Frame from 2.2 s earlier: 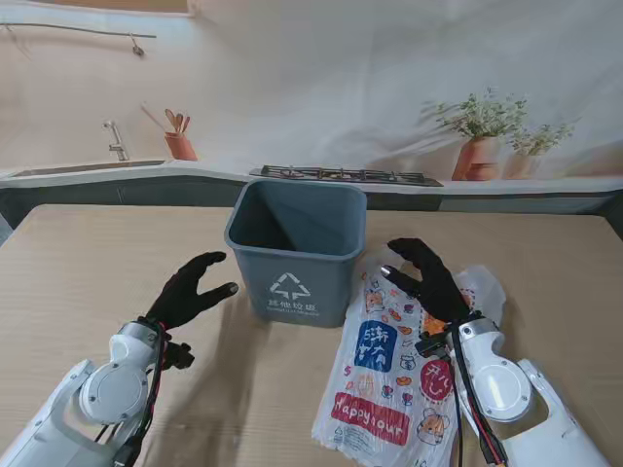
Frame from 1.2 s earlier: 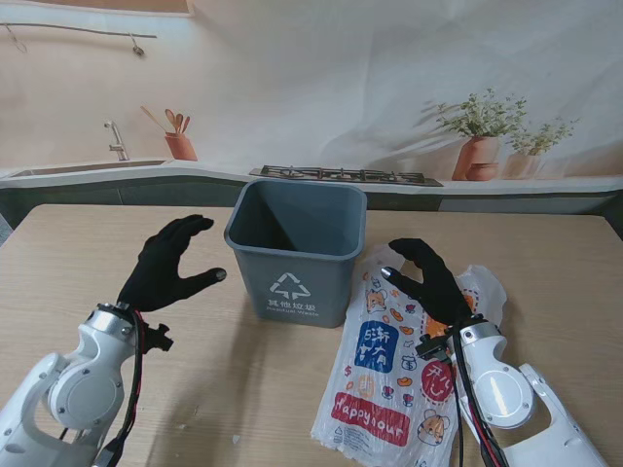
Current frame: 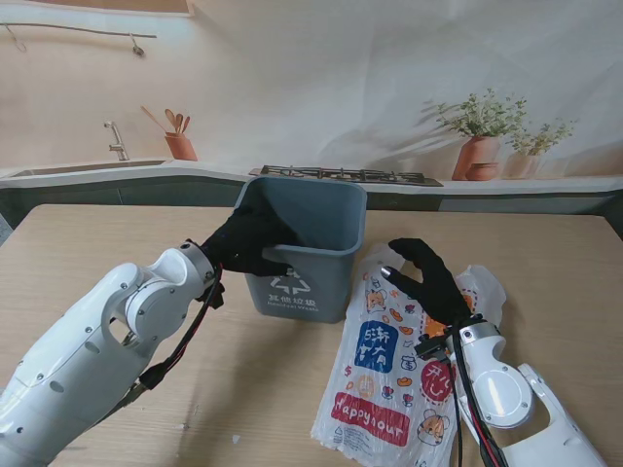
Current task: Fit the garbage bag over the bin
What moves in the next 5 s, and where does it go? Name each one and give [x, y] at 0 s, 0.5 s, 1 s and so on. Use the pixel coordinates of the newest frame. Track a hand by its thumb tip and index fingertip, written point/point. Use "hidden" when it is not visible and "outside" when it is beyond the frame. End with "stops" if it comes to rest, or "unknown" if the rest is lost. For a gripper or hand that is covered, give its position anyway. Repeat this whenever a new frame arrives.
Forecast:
grey plastic waste bin: [299, 248] [303, 263] [303, 272] stops
white printed plastic bag: [405, 360] [407, 361] [408, 361] [408, 361] [409, 361] [410, 360] [414, 359] [419, 354] [424, 348] [431, 322] [445, 269]
left hand: [291, 270]/[298, 241] [290, 286]/[297, 261] [290, 296]/[296, 273] [291, 297]/[297, 275] [293, 297]/[299, 274] [295, 297]/[300, 273] [297, 297]/[301, 274] [302, 301]/[303, 272] [310, 296]/[311, 244] [276, 278]/[271, 212] [230, 276]/[215, 222]
right hand: [383, 270]/[389, 244] [385, 270]/[392, 243] [385, 266]/[392, 235] [388, 287]/[391, 245] [390, 311]/[391, 267] [393, 310]/[396, 266] [402, 299]/[399, 264] [412, 287]/[405, 261] [423, 281]/[415, 256] [444, 261]/[437, 234] [466, 218]/[459, 190]

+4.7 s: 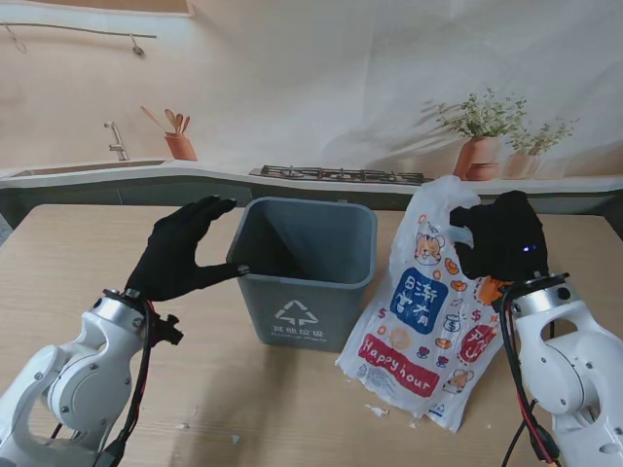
white printed plastic bag: [435, 304] [446, 245] [451, 192] [397, 148] [352, 124] [324, 120] [314, 128] [301, 144] [306, 166] [318, 181] [308, 181]
left hand: [247, 270]/[235, 202] [227, 280]/[211, 227] [220, 286]/[202, 239] [224, 289]/[206, 243] [223, 289]/[206, 244] [223, 289]/[206, 244] [222, 289]/[205, 244] [222, 290]/[205, 245] [224, 291]/[207, 246] stops
right hand: [456, 245]/[451, 218] [469, 187]/[465, 159] [478, 116]/[476, 89] [430, 50]/[431, 22] [390, 20]/[393, 3] [360, 22]/[363, 1] [332, 44]/[331, 19] [311, 72]/[305, 48] [301, 115]/[292, 91] [286, 164]/[274, 141] [254, 210]/[238, 192]

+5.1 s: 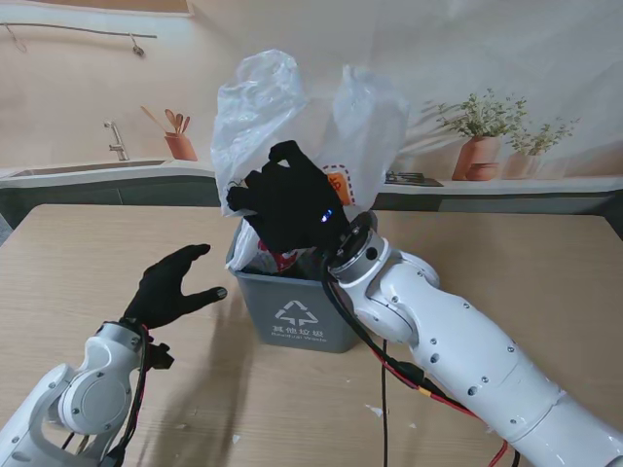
white printed plastic bag: [304, 180] [281, 199] [282, 210] [288, 216] [291, 218] [296, 218] [297, 220] [295, 224] [293, 230] [291, 240] [288, 249]
left hand: [225, 293]/[209, 247] [225, 294]/[209, 248] [222, 289]/[203, 242] [213, 275]/[196, 219] [223, 282]/[222, 212] [240, 294]/[258, 221] [236, 282]/[244, 243] [227, 277]/[229, 252] [219, 291]/[220, 268] [213, 307]/[215, 287] [211, 319]/[214, 299]
right hand: [247, 218]/[230, 201] [255, 227]/[237, 210] [261, 254]/[244, 226] [278, 284]/[266, 224] [293, 281]/[276, 210] [304, 277]/[281, 214] [328, 251]/[312, 219] [345, 250]/[337, 246] [348, 274]/[339, 269] [350, 297]/[339, 292] [353, 316]/[343, 310]

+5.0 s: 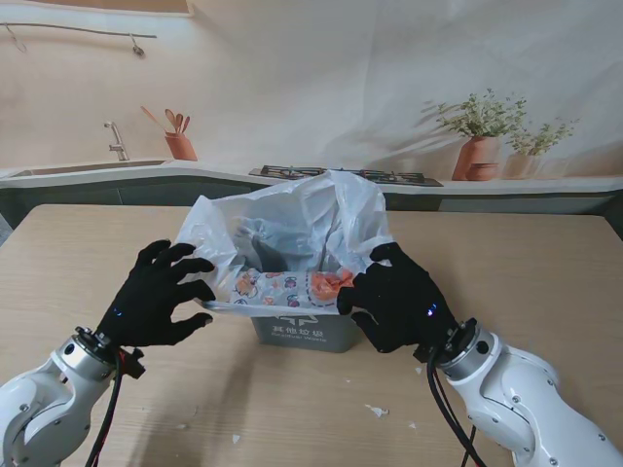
right hand: [353, 316]/[343, 310] [360, 322]/[348, 316] [364, 321]/[353, 316] [362, 341]/[349, 313] [370, 338]/[364, 308] [384, 323]/[378, 305] [391, 291]/[396, 241] [354, 247]/[372, 177] [324, 227]/[339, 170] [352, 210]/[355, 190] [367, 210]/[364, 199]

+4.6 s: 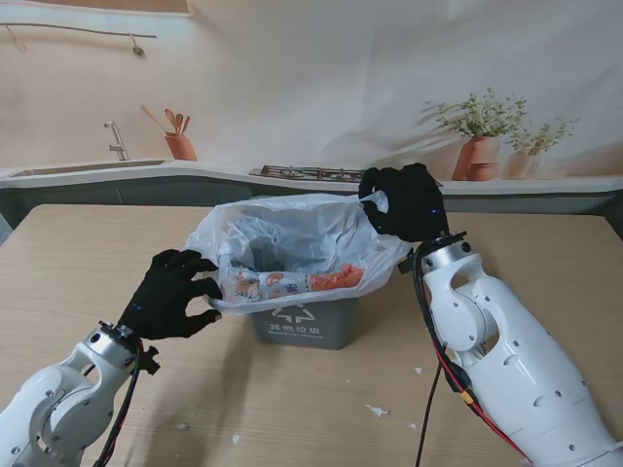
right hand: [364, 203]/[360, 194] [368, 211]/[365, 200] [372, 219]/[370, 207] [374, 225]/[373, 211] [373, 233]/[375, 214] [371, 243]/[376, 218] [376, 235]/[379, 212] [385, 219]/[391, 201] [392, 215]/[404, 190] [404, 204]/[421, 165] [383, 225]/[391, 174]

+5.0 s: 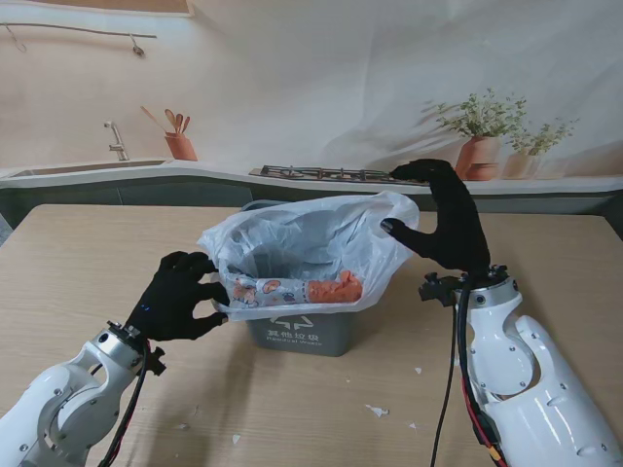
right hand: [383, 225]/[391, 174] [375, 280]/[367, 236] [371, 327]/[354, 290] [375, 344]/[370, 315] [383, 335]/[381, 305] [392, 291]/[396, 251] [371, 254]/[381, 213] [375, 221]/[380, 201] [381, 210]/[382, 203] [378, 215]/[380, 209] [383, 223]/[382, 215]

